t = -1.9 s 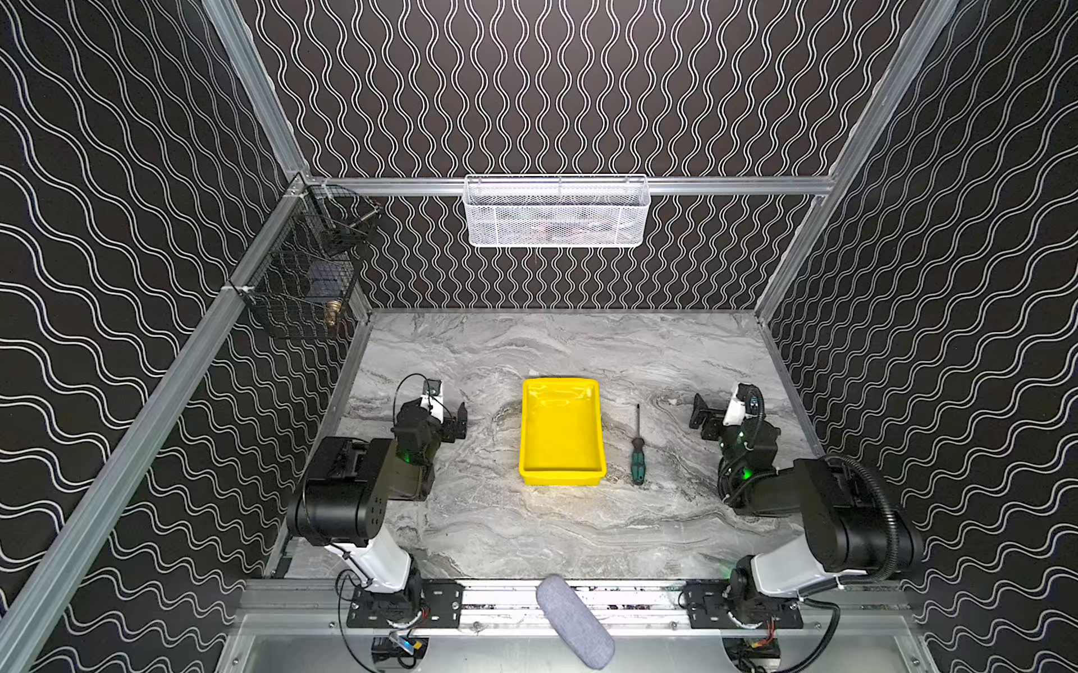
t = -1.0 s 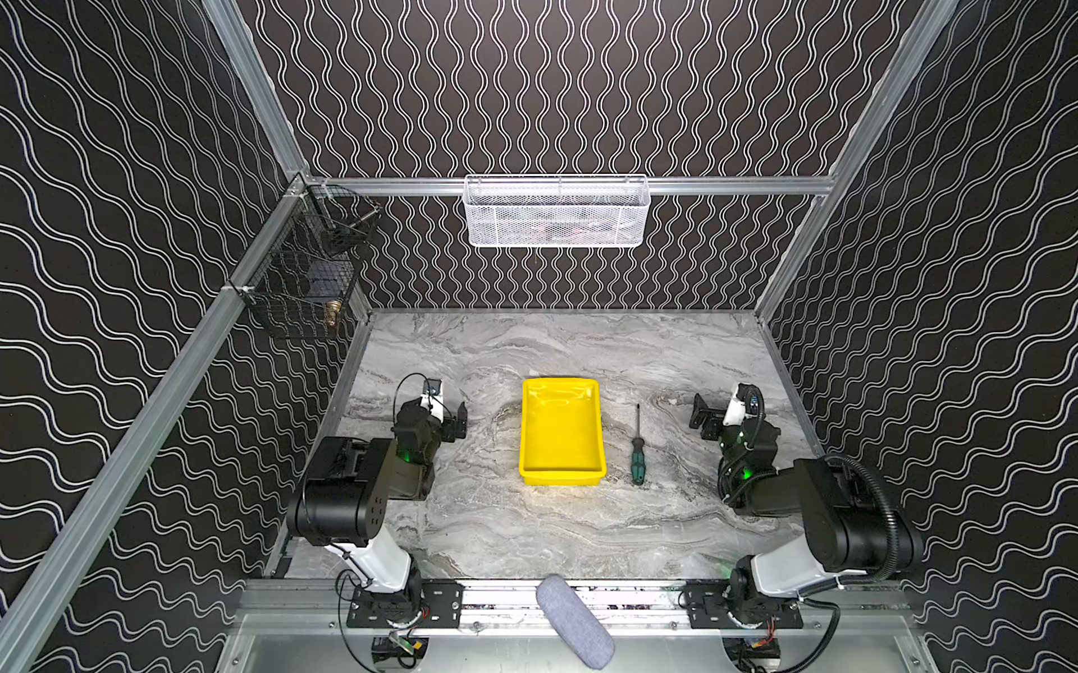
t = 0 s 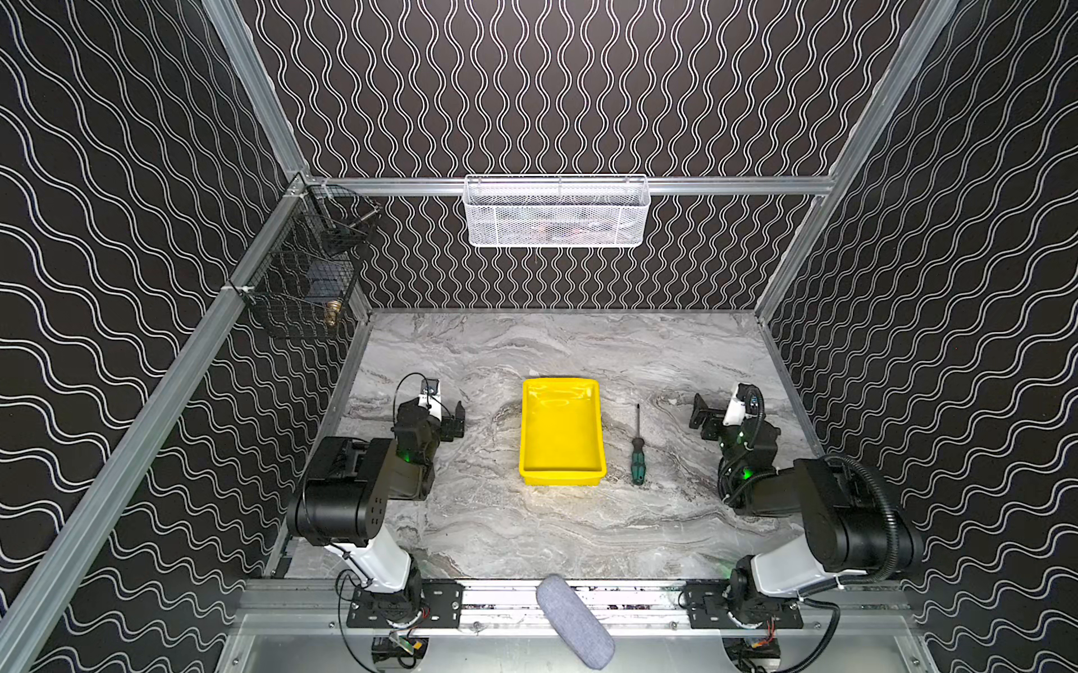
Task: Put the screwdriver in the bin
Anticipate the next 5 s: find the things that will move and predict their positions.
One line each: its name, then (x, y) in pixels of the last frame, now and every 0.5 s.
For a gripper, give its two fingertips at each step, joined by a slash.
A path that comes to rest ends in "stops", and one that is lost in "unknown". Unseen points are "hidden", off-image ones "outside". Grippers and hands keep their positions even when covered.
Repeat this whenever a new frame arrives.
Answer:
left gripper: (461, 419)/(461, 400) (461, 419)/(461, 400) (457, 380)/(453, 361) (474, 362)/(467, 345) (485, 402)/(480, 384) stops
right gripper: (692, 416)/(697, 394) (692, 417)/(697, 395) (704, 378)/(710, 356) (660, 400)/(669, 382) (647, 452)/(650, 436) (647, 461)/(650, 442) (646, 459)/(649, 440) (637, 456)/(646, 440) (627, 464)/(637, 448) stops

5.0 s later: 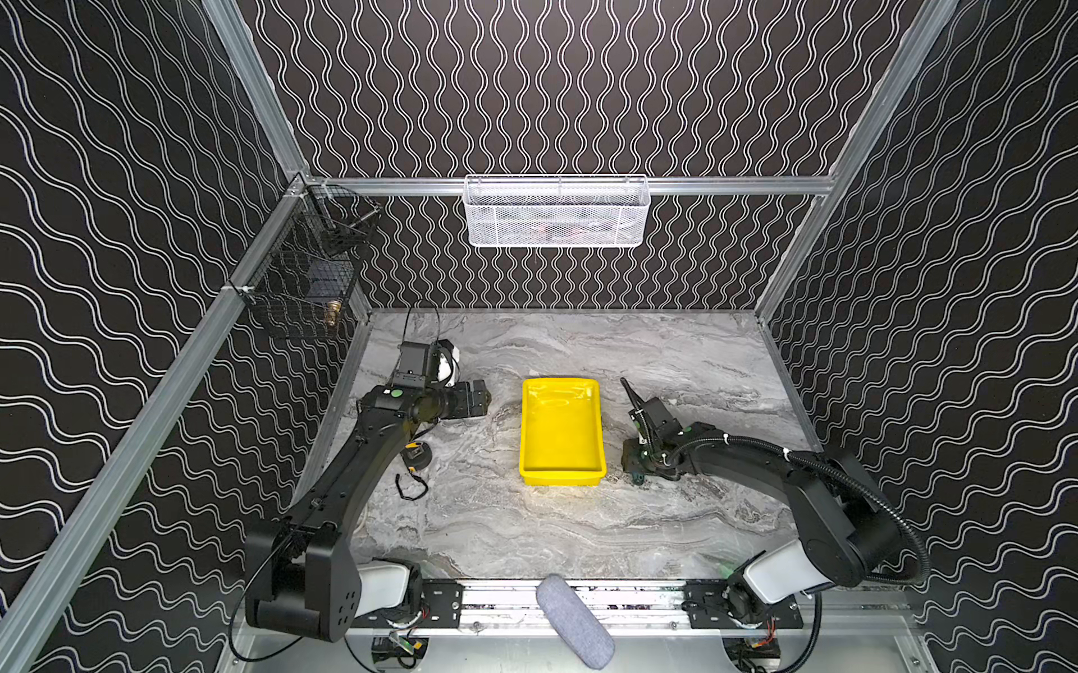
green-handled screwdriver: (638, 448) (638, 448) (630, 446) (637, 450) (641, 446) (631, 423) (588, 421) (566, 430) (560, 436) stops
right gripper: (623, 468)/(637, 453) (625, 468)/(638, 453) (620, 459)/(635, 454) (627, 462)/(642, 457) (633, 458)/(648, 453) (627, 441)/(642, 436) (586, 440)/(601, 434) (564, 446)/(579, 439) (557, 452)/(573, 445) (557, 456)/(574, 446) (559, 448)/(573, 437)

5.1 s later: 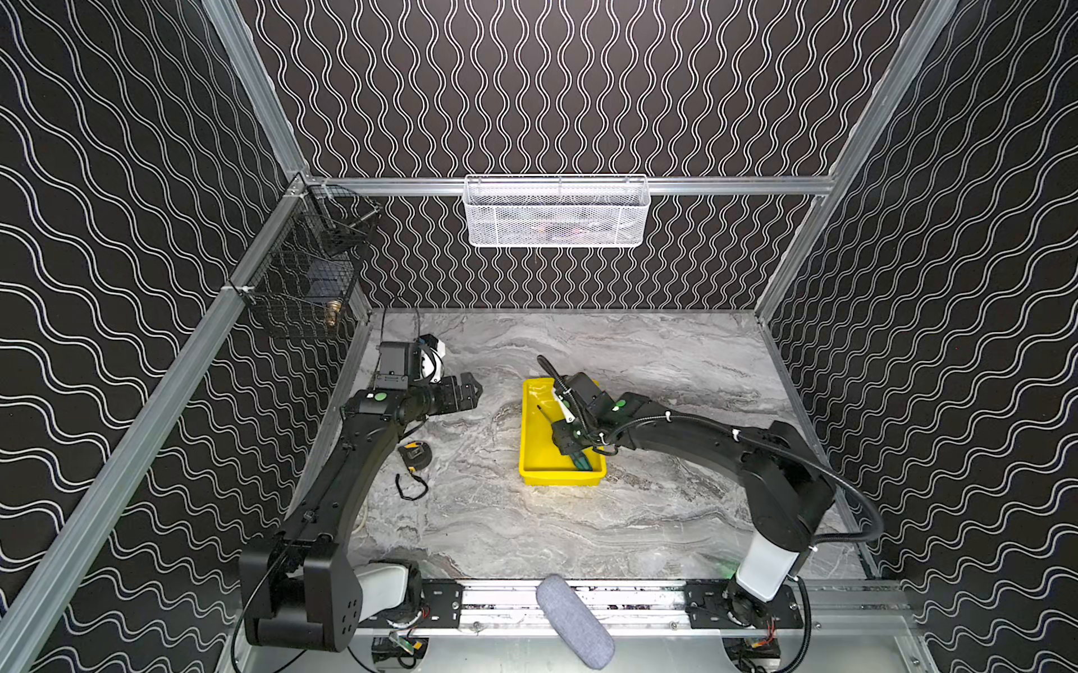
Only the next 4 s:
left gripper: (480, 397)/(473, 380) (476, 393)/(468, 377) (472, 388)/(463, 375) (464, 385)/(458, 371) (456, 382)/(453, 368) (455, 393)/(454, 378) (456, 416)/(452, 397) (458, 419)/(455, 400) (464, 422)/(461, 405)
right gripper: (559, 446)/(573, 434) (573, 419)/(578, 403) (619, 400)/(627, 384) (641, 394)/(646, 376) (663, 388)/(665, 368) (675, 385)/(675, 365) (682, 412)/(685, 389) (684, 420)/(687, 398) (687, 428)/(690, 407)

